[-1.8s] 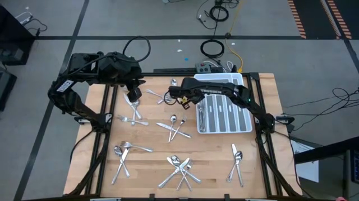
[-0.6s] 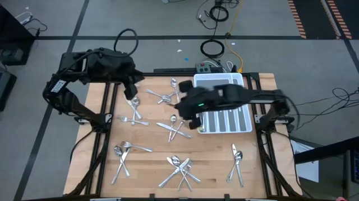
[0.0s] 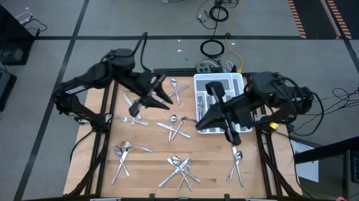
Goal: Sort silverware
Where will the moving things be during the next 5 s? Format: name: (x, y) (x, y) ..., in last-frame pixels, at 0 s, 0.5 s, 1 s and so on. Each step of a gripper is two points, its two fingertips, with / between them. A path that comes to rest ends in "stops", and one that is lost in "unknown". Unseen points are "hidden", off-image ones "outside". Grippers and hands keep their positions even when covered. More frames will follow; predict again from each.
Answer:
large silver fork: (192, 120) (190, 104) (188, 100) (187, 85) (183, 67) (177, 69) (177, 73) (177, 73) (177, 73) (179, 73) (185, 73)
robot's left gripper: (173, 104)/(170, 109) (183, 100)/(180, 106) (184, 98)/(182, 102) (186, 88)/(186, 88) (169, 61)/(169, 61) (172, 71)/(172, 71) (171, 72)/(171, 72) (171, 72)/(171, 72) (170, 72)/(170, 72) (170, 72)/(170, 72) (178, 80)/(179, 82)
robot's right gripper: (198, 126)/(198, 126) (184, 105)/(184, 105) (183, 100)/(183, 100) (183, 92)/(183, 90) (197, 68)/(202, 61) (207, 63)/(213, 63) (214, 61)/(219, 63) (191, 61)/(195, 63) (190, 67)/(194, 69) (193, 68)/(193, 68) (194, 67)/(194, 67)

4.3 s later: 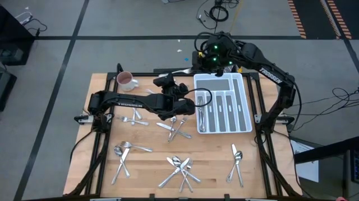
large silver fork: (177, 73) (182, 73) (188, 73) (194, 73) (201, 86) (206, 96) (208, 101) (210, 107) (205, 109) (203, 112) (202, 114)
robot's left gripper: (170, 72)/(170, 72) (172, 73)/(172, 73) (181, 87)/(183, 92) (180, 116)/(180, 122) (170, 112)/(169, 117) (157, 104)/(156, 109) (141, 96)/(140, 102) (139, 93)/(138, 99) (139, 92)/(138, 98) (139, 90)/(139, 96) (139, 88)/(139, 94)
robot's right gripper: (192, 68)/(193, 68) (193, 68)/(193, 68) (197, 65)/(197, 65) (211, 62)/(211, 62) (218, 72)/(218, 72) (206, 83)/(206, 83) (206, 87)/(206, 87) (209, 97)/(209, 97) (205, 94)/(205, 94) (203, 99)/(203, 99) (201, 99)/(201, 98)

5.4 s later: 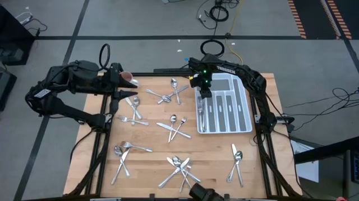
robot's left gripper: (137, 87)/(138, 93) (128, 69)/(132, 73) (121, 70)/(125, 74) (119, 71)/(123, 75) (124, 72)/(128, 76) (155, 75)/(158, 78) (171, 67)/(174, 68) (167, 73)/(170, 74) (169, 79)/(172, 79) (175, 84)/(176, 84) (177, 81)/(177, 81)
robot's right gripper: (202, 98)/(202, 94) (180, 62)/(185, 58) (175, 66)/(179, 64) (174, 72)/(178, 71) (176, 82)/(180, 80) (194, 78)/(198, 75) (211, 69)/(215, 64) (218, 66)/(221, 62) (218, 66)/(221, 62) (218, 67)/(221, 62) (220, 70)/(223, 65)

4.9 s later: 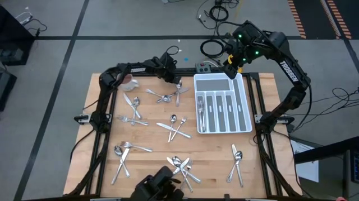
silver spoon: (178, 93) (186, 81) (194, 91) (201, 100) (209, 110) (212, 112) stops
robot's left gripper: (177, 82)/(177, 82) (183, 70)/(183, 70) (202, 76)/(202, 76) (215, 86)/(215, 86) (208, 96)/(208, 96) (210, 100)/(210, 100) (209, 101)/(210, 102) (210, 88)/(212, 89) (164, 90)/(166, 93) (136, 88)/(138, 91) (134, 89)/(136, 93)
robot's right gripper: (220, 69)/(223, 65) (232, 68)/(235, 63) (257, 65)/(261, 60) (261, 67)/(265, 62) (262, 68)/(266, 63) (263, 68)/(267, 63) (264, 69)/(268, 64) (264, 69)/(268, 64) (248, 84)/(250, 80) (202, 125)/(201, 119) (194, 151)/(193, 145)

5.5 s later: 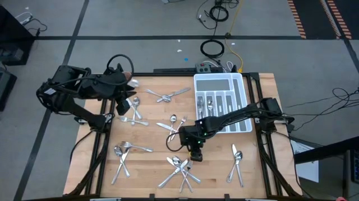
small silver fork: (186, 175) (186, 175) (187, 176) (188, 177) (190, 168) (202, 134) (206, 110) (206, 107) (208, 108) (208, 109) (205, 112)
robot's left gripper: (134, 89)/(136, 93) (134, 90)/(136, 94) (134, 90)/(136, 94) (134, 90)/(136, 94) (134, 89)/(136, 93) (134, 88)/(136, 93) (134, 85)/(135, 89) (133, 81)/(135, 85) stops
robot's right gripper: (190, 157)/(190, 152) (190, 161)/(190, 155) (190, 164)/(190, 158) (191, 160)/(191, 160) (194, 155)/(194, 155) (204, 129)/(204, 129) (209, 101)/(209, 101) (209, 100)/(209, 100) (211, 96)/(211, 96) (208, 101)/(208, 101) (204, 105)/(204, 105)

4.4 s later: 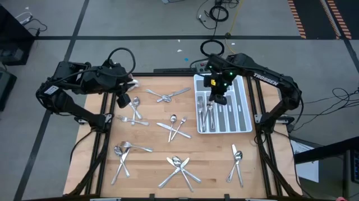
small silver fork: (209, 109) (205, 112) (203, 113) (202, 112) (203, 112) (201, 114) stops
robot's left gripper: (133, 80)/(135, 84) (133, 80)/(135, 84) (133, 80)/(135, 84) (133, 80)/(135, 84) (133, 80)/(135, 84) (133, 80)/(135, 84) (133, 80)/(135, 84) (133, 80)/(135, 84) (134, 84)/(137, 87) (132, 115)/(135, 117) (130, 130)/(133, 133)
robot's right gripper: (209, 100)/(209, 100) (205, 105)/(205, 105) (202, 107)/(202, 107) (199, 98)/(199, 98) (203, 99)/(203, 99) (199, 100)/(199, 100) (200, 100)/(200, 100) (200, 101)/(200, 99) (194, 84)/(194, 81) (213, 73)/(213, 69) (223, 74)/(223, 69)

